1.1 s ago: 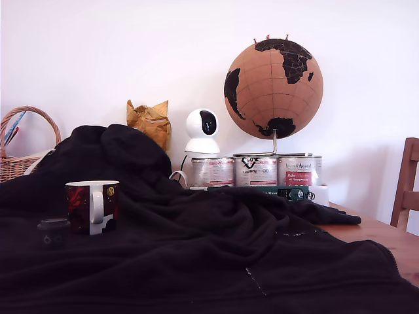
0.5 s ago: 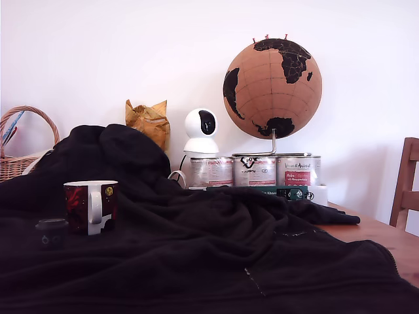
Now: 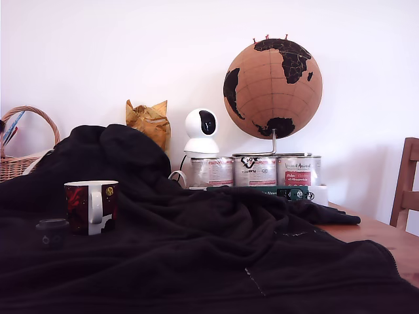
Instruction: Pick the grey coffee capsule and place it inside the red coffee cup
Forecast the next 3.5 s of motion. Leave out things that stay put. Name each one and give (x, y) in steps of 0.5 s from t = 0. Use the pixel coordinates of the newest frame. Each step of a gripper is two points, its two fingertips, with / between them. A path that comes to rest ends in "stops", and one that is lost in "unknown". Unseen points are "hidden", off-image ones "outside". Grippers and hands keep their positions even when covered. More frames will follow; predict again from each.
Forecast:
grey coffee capsule: (53, 234) (53, 234) (53, 234) (53, 234) (88, 162) hidden hidden hidden
gripper: (5, 129)/(7, 128) (12, 199)/(38, 194) (37, 216)/(80, 212) (52, 225)/(76, 223) (88, 156)/(105, 154) (99, 141)/(115, 139) (92, 166)/(111, 164) (83, 146)/(107, 143)

